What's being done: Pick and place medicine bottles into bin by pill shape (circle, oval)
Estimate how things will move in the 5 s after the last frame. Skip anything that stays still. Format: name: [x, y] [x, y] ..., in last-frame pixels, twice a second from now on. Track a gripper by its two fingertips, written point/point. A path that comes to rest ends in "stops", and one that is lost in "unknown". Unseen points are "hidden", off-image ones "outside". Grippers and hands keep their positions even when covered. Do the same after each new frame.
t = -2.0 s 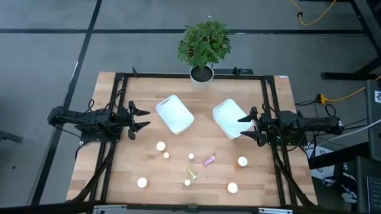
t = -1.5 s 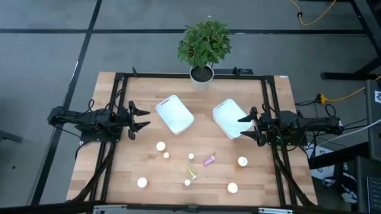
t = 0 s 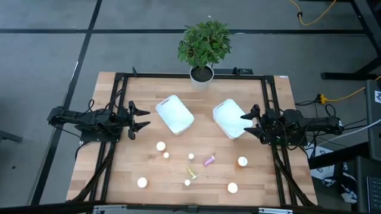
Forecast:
robot's right gripper: [244, 128]/[241, 117] [250, 128]/[243, 118] [257, 136]/[247, 127] [252, 141]/[243, 132] [240, 151]/[233, 140] [226, 153]/[223, 141] [226, 150]/[226, 138] [227, 146]/[227, 133] [244, 164]/[245, 155] [252, 167]/[256, 158] [252, 169]/[256, 160]

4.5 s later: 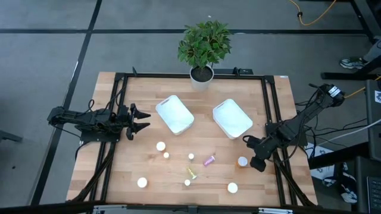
robot's right gripper: [252, 167]/[256, 158] [252, 169]/[256, 160] [253, 166]/[255, 156] [251, 169]/[257, 160] [244, 170]/[251, 161] [242, 171]/[249, 162] [243, 172]/[251, 163] [239, 167]/[246, 157] [240, 166]/[245, 159] [227, 152]/[230, 144] [227, 118]/[231, 111]

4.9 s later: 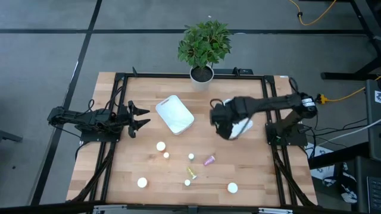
orange pill bottle with white cap: [161, 147] [161, 147] [161, 147] [161, 147] [161, 147] [161, 147] [161, 147] [161, 147] [163, 146] [167, 145] [175, 146]
robot's left gripper: [150, 112]/[151, 119] [150, 112]/[151, 119] [150, 112]/[151, 119] [150, 112]/[151, 119] [150, 112]/[151, 119] [151, 119]/[150, 127] [151, 129]/[151, 135] [155, 142]/[154, 148] [160, 143]/[160, 150] [168, 141]/[168, 148] [172, 140]/[171, 147]
robot's right gripper: [226, 122]/[230, 115] [228, 117]/[233, 111] [225, 113]/[231, 107] [224, 113]/[230, 106] [222, 122]/[228, 114] [239, 157]/[244, 148] [246, 171]/[253, 163] stops

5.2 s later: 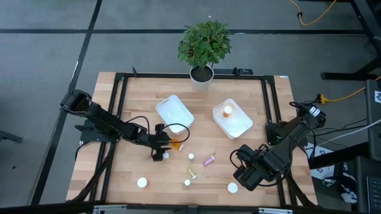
orange pill bottle with white cap: [177, 145] [177, 145] [179, 143] [181, 143] [191, 144] [201, 145] [200, 149] [199, 151] [199, 151] [201, 150] [209, 144]
robot's left gripper: [172, 141]/[172, 148] [177, 140]/[176, 147] [178, 139]/[176, 146] [180, 139]/[179, 145] [194, 136]/[193, 142] [199, 141]/[198, 148] [199, 145]/[197, 151] [198, 147]/[197, 153] [198, 147]/[197, 153] [198, 147]/[196, 154] [197, 142]/[195, 152]
robot's right gripper: [243, 169]/[251, 161] [243, 168]/[250, 160] [243, 168]/[250, 160] [243, 168]/[250, 160] [227, 157]/[232, 147] [220, 151]/[224, 140] [209, 151]/[212, 140] [201, 157]/[202, 146] [200, 157]/[201, 147] [200, 157]/[201, 148] [203, 153]/[204, 144]

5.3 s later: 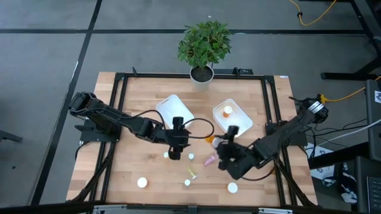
robot's right gripper: [213, 144]/[215, 135] [236, 128]/[242, 122] [232, 124]/[238, 119] [229, 125]/[235, 121] [228, 125]/[234, 121] [228, 125]/[234, 121] [228, 123]/[234, 119] [227, 123]/[234, 119] [227, 133]/[233, 129] [226, 129]/[232, 125] [223, 129]/[229, 124]

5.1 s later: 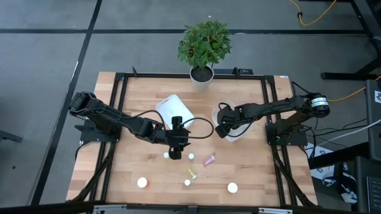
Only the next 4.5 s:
robot's left gripper: [191, 133]/[191, 142] [191, 133]/[191, 142] [191, 133]/[191, 142] [191, 133]/[191, 142] [191, 133]/[191, 142] [191, 133]/[191, 142] [191, 133]/[191, 142] [191, 134]/[191, 143] [188, 145]/[189, 154] [162, 169]/[162, 177]
robot's right gripper: [223, 128]/[229, 124] [223, 126]/[232, 121] [222, 125]/[233, 119] [218, 127]/[227, 117] [225, 153]/[231, 140] [225, 157]/[229, 143] [227, 163]/[233, 150] [241, 186]/[246, 174] [241, 197]/[245, 186] [241, 197]/[245, 186]

